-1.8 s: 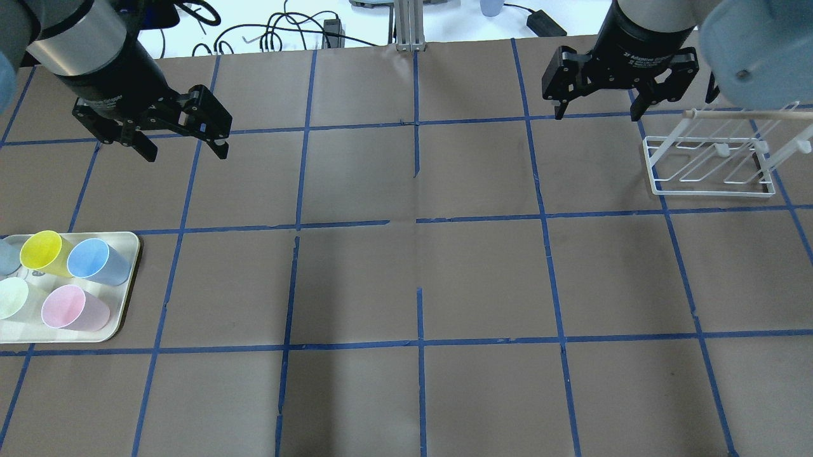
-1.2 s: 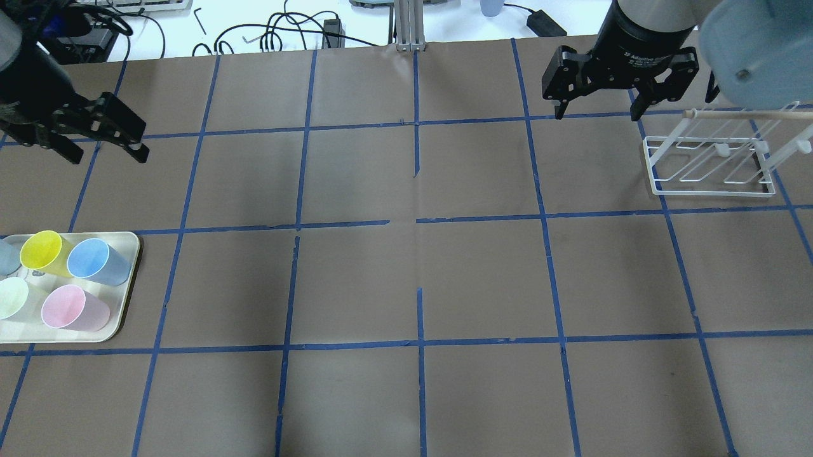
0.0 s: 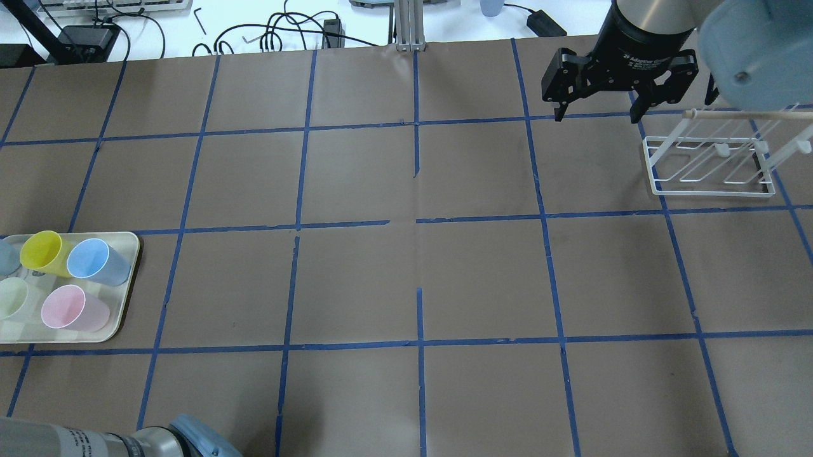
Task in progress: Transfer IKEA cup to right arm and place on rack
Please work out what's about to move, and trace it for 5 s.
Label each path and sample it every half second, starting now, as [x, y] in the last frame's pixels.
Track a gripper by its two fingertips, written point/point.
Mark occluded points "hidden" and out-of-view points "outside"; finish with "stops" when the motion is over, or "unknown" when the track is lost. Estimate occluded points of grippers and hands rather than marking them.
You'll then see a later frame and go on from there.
robot's left gripper: outside outside outside outside outside outside outside outside outside outside [43, 160]/[44, 160]
robot's right gripper: [559, 117]/[628, 119] [559, 117]/[628, 119] [559, 117]/[628, 119] [559, 117]/[628, 119] [559, 117]/[628, 119] [559, 117]/[628, 119] [559, 116]/[628, 119] [559, 116]/[628, 118] [559, 116]/[628, 118] [560, 117]/[630, 119] [576, 114]/[645, 125]

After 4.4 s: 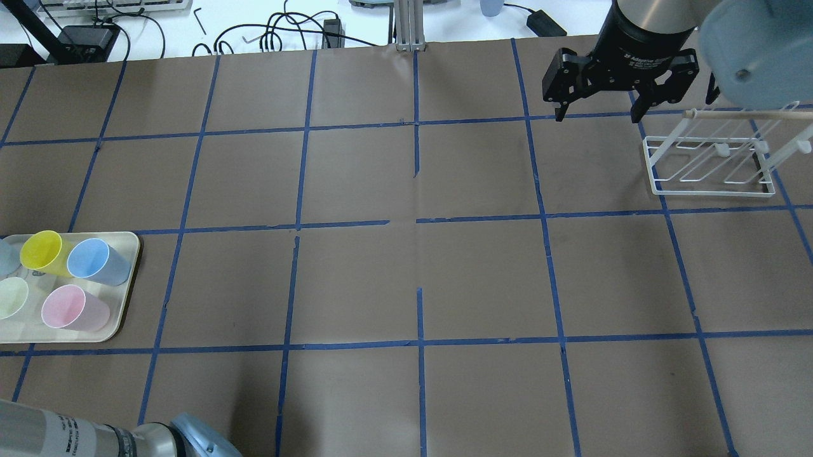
white plastic cup: hidden [42, 159] [200, 124] [329, 99] [420, 62] [465, 68] [489, 66] [508, 67] [516, 70] stops
robot's left gripper: outside [8, 169]/[8, 169] [189, 139]/[190, 138] [318, 119]/[319, 118] [412, 86]/[412, 85] [456, 93]/[455, 92] [483, 91]/[483, 90] [499, 92]/[499, 90] [509, 98]/[509, 96] stops
robot's right gripper: [560, 117]/[629, 119] [568, 116]/[637, 123] [608, 108]/[673, 135] [606, 98]/[655, 151] [575, 74]/[609, 149] [561, 33]/[581, 118] [555, 11]/[567, 102] [536, 19]/[550, 109] [507, 21]/[524, 112] [506, 17]/[522, 108] [504, 25]/[518, 103]

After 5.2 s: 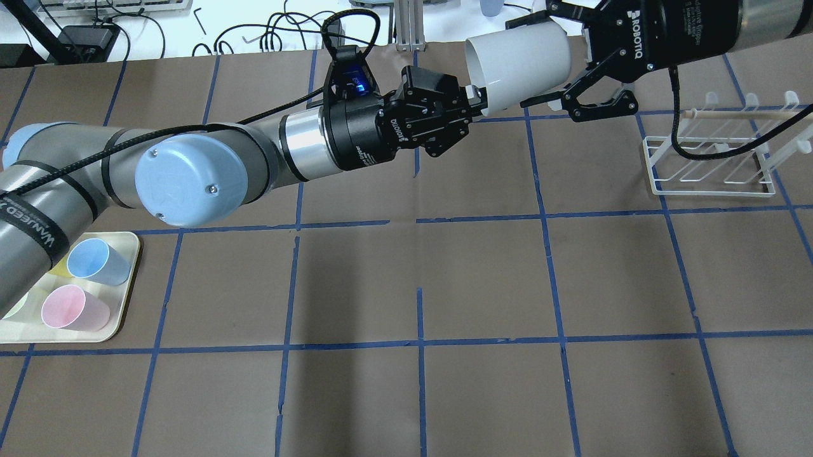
white plastic cup: [517, 67] [522, 59] [557, 82] [602, 111] [661, 144] [708, 136] [734, 133] [727, 140] [719, 149] [710, 160] [706, 163]
robot's left gripper: [509, 97]/[509, 95] [503, 108]/[499, 67] [461, 100]/[450, 43] [371, 124]/[365, 72] [294, 169]/[311, 133] [222, 196]/[264, 178] [172, 180]/[232, 180] [181, 146]/[247, 149] [171, 137]/[237, 136] stops
robot's right gripper: [503, 29]/[516, 98] [508, 26]/[519, 92] [537, 27]/[549, 90] [583, 93]/[612, 132] [639, 133]/[680, 149] [688, 126]/[731, 129] [711, 125]/[751, 125] [704, 131]/[743, 130] [696, 142]/[733, 141] [691, 142]/[739, 141] [701, 130]/[755, 128]

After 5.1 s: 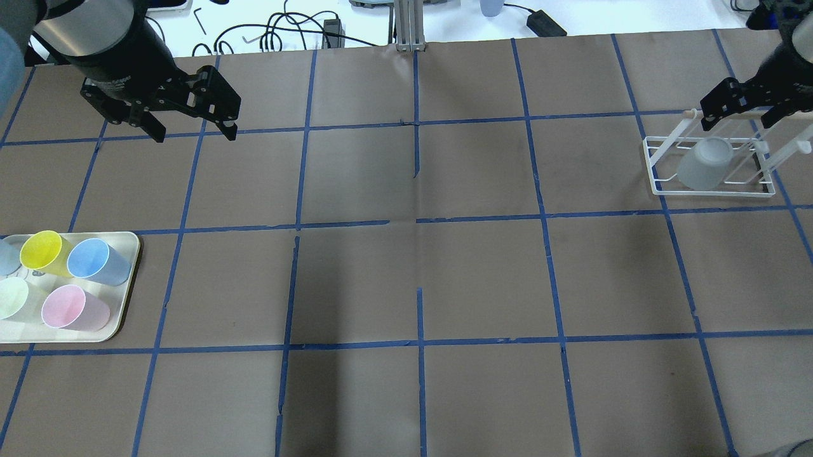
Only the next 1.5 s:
robot's right gripper: [705, 127]/[760, 125] [726, 111]/[791, 111] [648, 108]/[719, 109] [551, 124]/[623, 126]

